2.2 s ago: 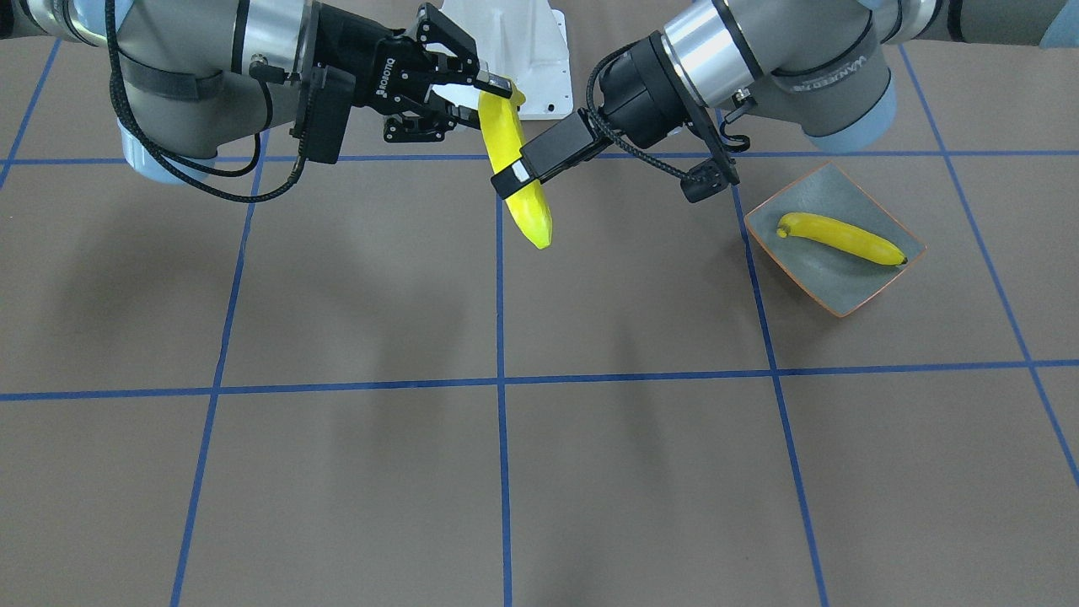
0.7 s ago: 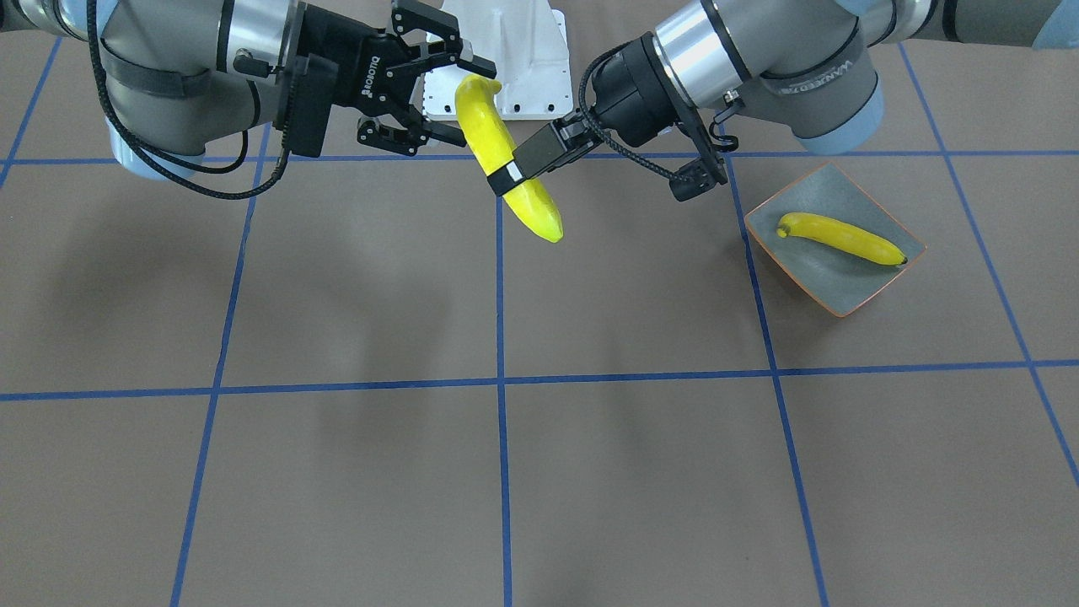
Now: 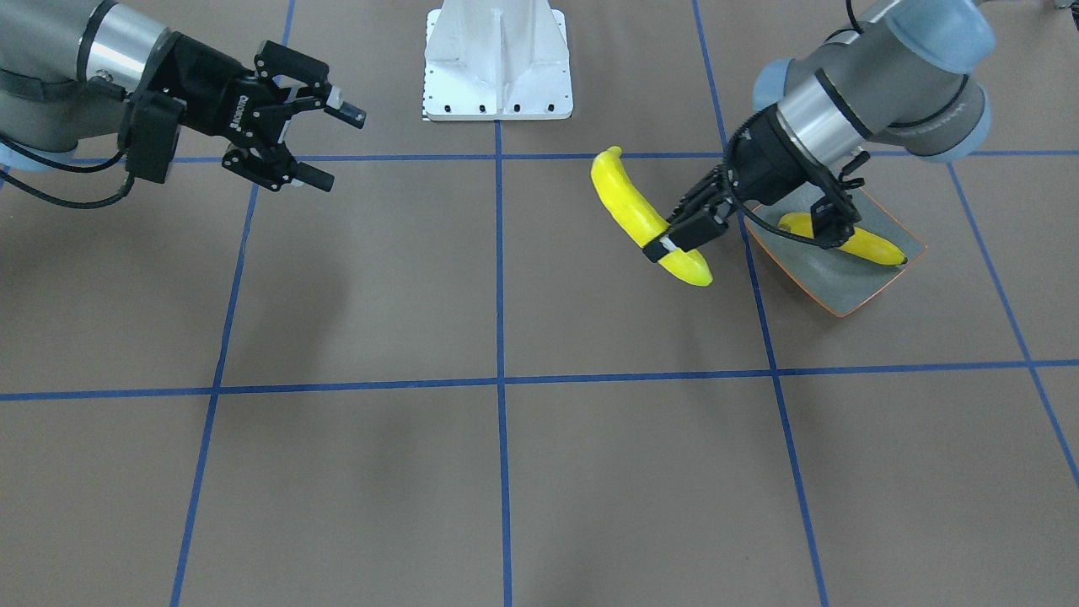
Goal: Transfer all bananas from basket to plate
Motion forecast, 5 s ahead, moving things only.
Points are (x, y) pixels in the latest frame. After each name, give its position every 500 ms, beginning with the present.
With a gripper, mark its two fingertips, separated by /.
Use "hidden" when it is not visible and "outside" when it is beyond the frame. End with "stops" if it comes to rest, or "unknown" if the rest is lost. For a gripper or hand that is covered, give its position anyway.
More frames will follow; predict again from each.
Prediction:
yellow banana: (646, 221) (726, 227) (807, 233) (838, 222) (846, 208) (841, 201) (841, 204) (843, 212) (845, 219) stops
robot's left gripper: (651, 241)/(645, 253) (774, 248)/(771, 262) (835, 252)/(835, 270) (868, 237)/(870, 256) (886, 222)/(889, 241) (882, 214)/(884, 233) (865, 200)/(866, 219) (865, 185)/(865, 219) (852, 183)/(850, 230) (844, 202)/(830, 240) (885, 212)/(846, 228)
robot's right gripper: (365, 126)/(336, 184) (272, 205)/(240, 245) (248, 232)/(214, 265) (240, 240)/(206, 272) (238, 244)/(204, 274) (235, 244)/(201, 274) (230, 243)/(196, 273) (226, 242)/(192, 271) (212, 244)/(178, 271) (139, 276)/(102, 299) outside

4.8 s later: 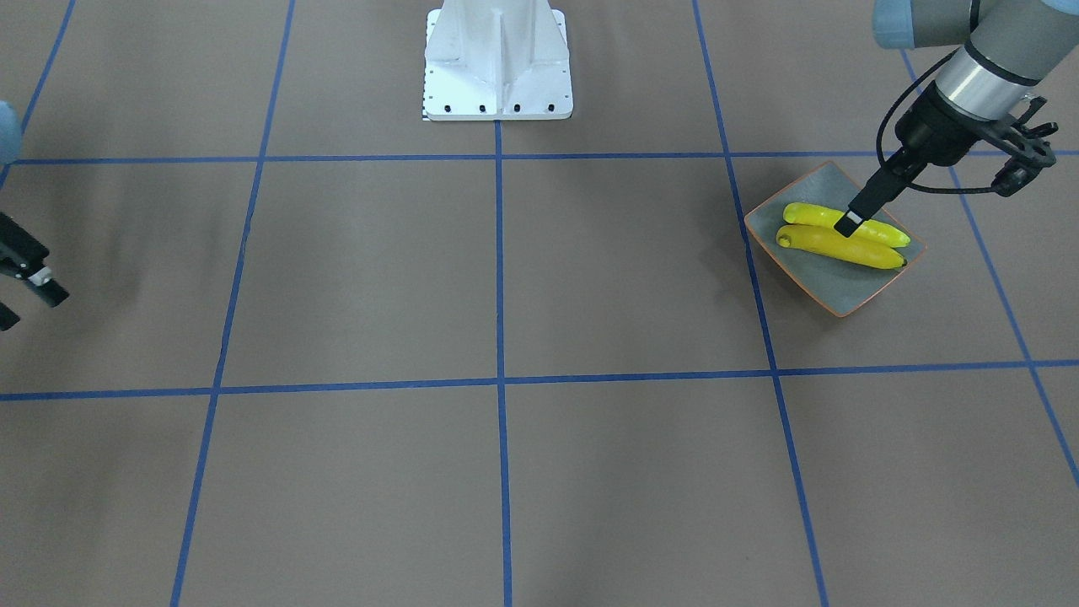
robot's left gripper: (869, 207)/(841, 232) (902, 215)/(855, 224) (923, 219)/(870, 221) (956, 211)/(899, 206) (957, 205)/(901, 198) stops
robot's right gripper: (62, 303)/(18, 325) outside outside outside outside outside outside outside outside outside outside

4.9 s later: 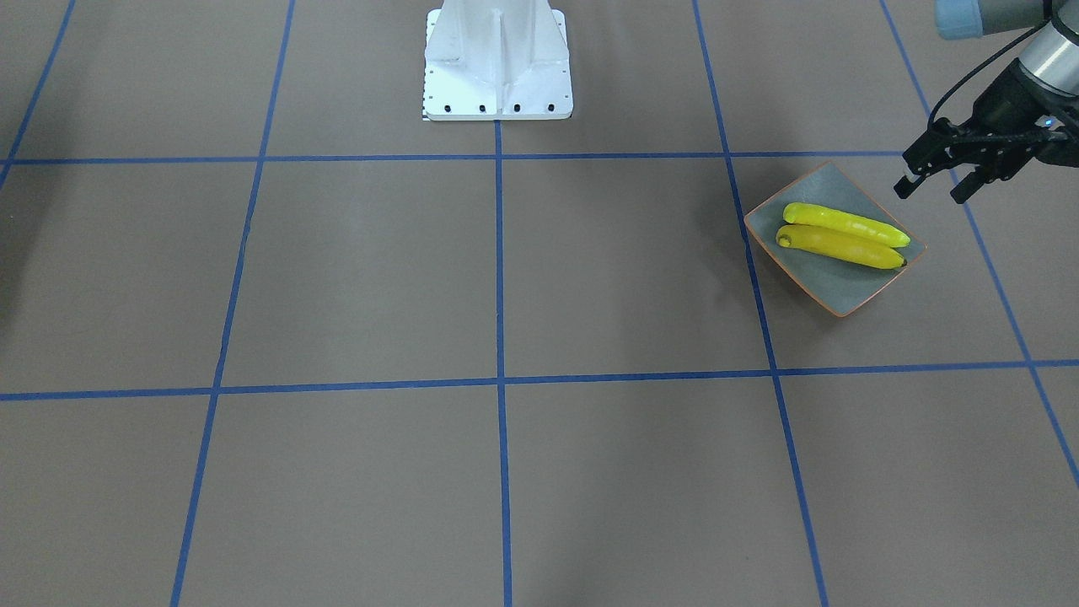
yellow banana: hidden hidden hidden hidden (13, 175) (70, 183) (179, 198) (289, 212) (342, 223) (397, 211) (454, 183)
robot's left gripper: (953, 201)/(900, 196) (952, 200)/(899, 195) (948, 201)/(897, 197) (939, 210)/(890, 208) (917, 235)/(872, 238) (868, 244)/(824, 244) (756, 229)/(704, 215) (658, 191)/(604, 164) (637, 179)/(584, 150) (628, 171)/(575, 139) (613, 158)/(562, 123)
robot's right gripper: outside outside outside outside outside (95, 223)/(74, 234) (229, 206)/(205, 220) (296, 201)/(271, 217) (354, 218)/(326, 231) (411, 196)/(384, 206) (477, 169)/(451, 181)

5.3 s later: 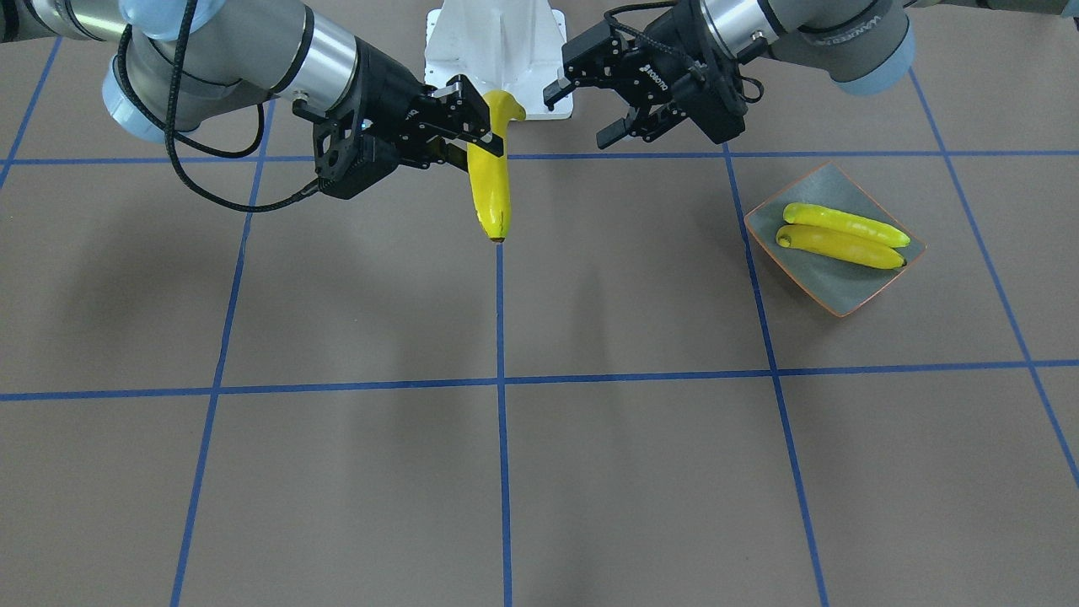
yellow banana: (491, 165) (498, 154) (506, 142) (514, 131) (517, 127) (518, 125) (520, 132) (554, 148) (614, 169) (674, 190) (733, 197)
robot's left gripper: (597, 142)/(548, 102) (571, 120)/(526, 71) (553, 116)/(511, 63) (540, 103)/(498, 48) (532, 98)/(490, 43) (525, 93)/(488, 45) (511, 83)/(488, 53) (508, 79)/(489, 55) (522, 90)/(504, 67) (632, 149)/(613, 135) (698, 160)/(677, 159)
robot's right gripper: (502, 151)/(477, 165) (515, 130)/(491, 148) (519, 114)/(495, 134) (523, 108)/(499, 129) (525, 105)/(501, 126) (526, 103)/(502, 125) (526, 102)/(503, 124) (525, 88)/(477, 137) (490, 94)/(444, 142) (410, 139)/(369, 180) (344, 196)/(304, 228)

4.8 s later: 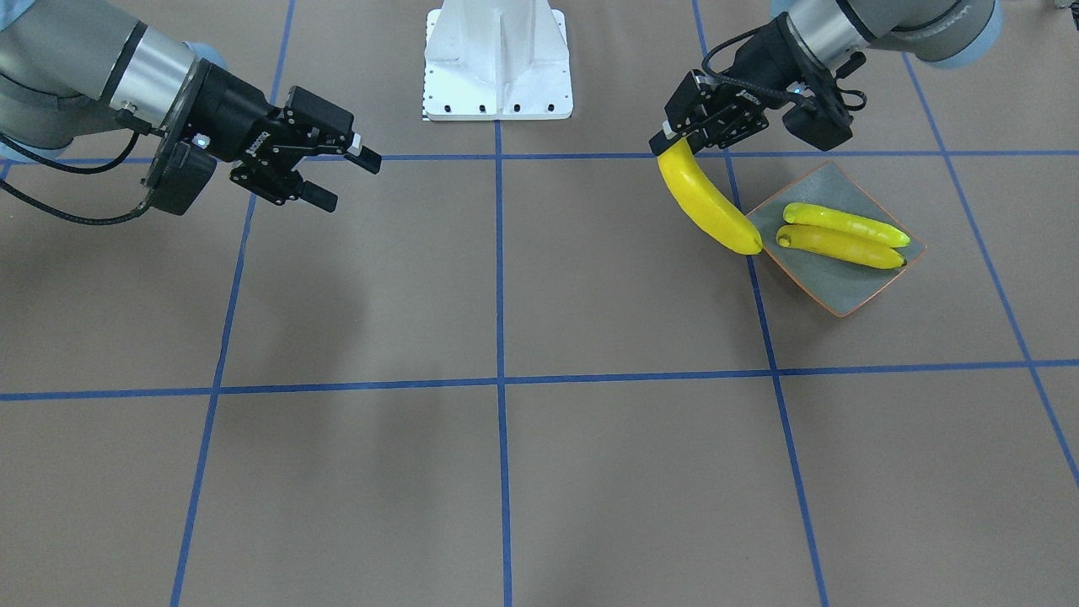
yellow banana: (706, 201) (762, 192) (816, 184) (829, 187) (842, 190) (854, 194) (853, 192) (851, 190) (849, 188) (844, 191) (839, 195)
robot's left gripper: (674, 159)/(654, 151) (724, 156)/(702, 159) (775, 154)/(752, 163) (813, 166)/(790, 179) (823, 175)/(801, 189) (824, 177)/(802, 191) (824, 173)/(802, 188) (814, 169)/(793, 183) (815, 165)/(793, 179) (823, 155)/(778, 183) (803, 156)/(752, 183)
robot's right gripper: (378, 170)/(338, 206) (318, 215)/(279, 244) (299, 233)/(260, 257) (296, 234)/(256, 257) (293, 233)/(253, 256) (292, 231)/(253, 255) (291, 226)/(253, 251) (289, 223)/(251, 249) stops

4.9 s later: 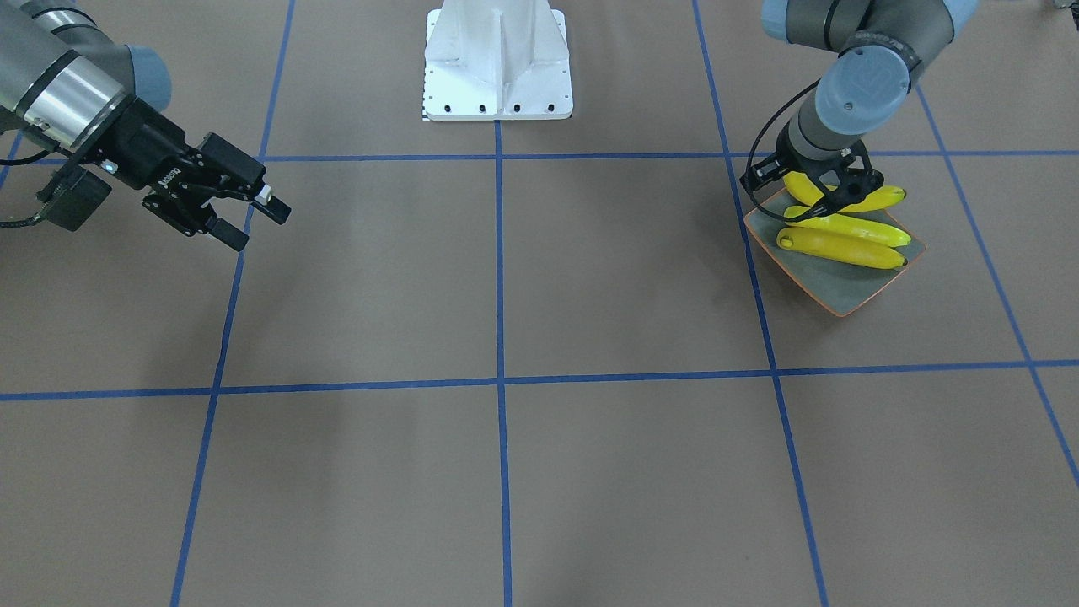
robot's left gripper: (807, 156)/(757, 184) (800, 155)/(746, 181) (773, 160)/(715, 180) (760, 148)/(699, 162) (787, 175)/(720, 178) (839, 196)/(767, 195) (842, 196)/(771, 197) (841, 195)/(770, 197) (835, 194)/(765, 197) stops
robot's right gripper: (286, 221)/(247, 246) (266, 219)/(229, 242) (192, 233)/(156, 248) (28, 246)/outside outside outside outside outside outside outside outside

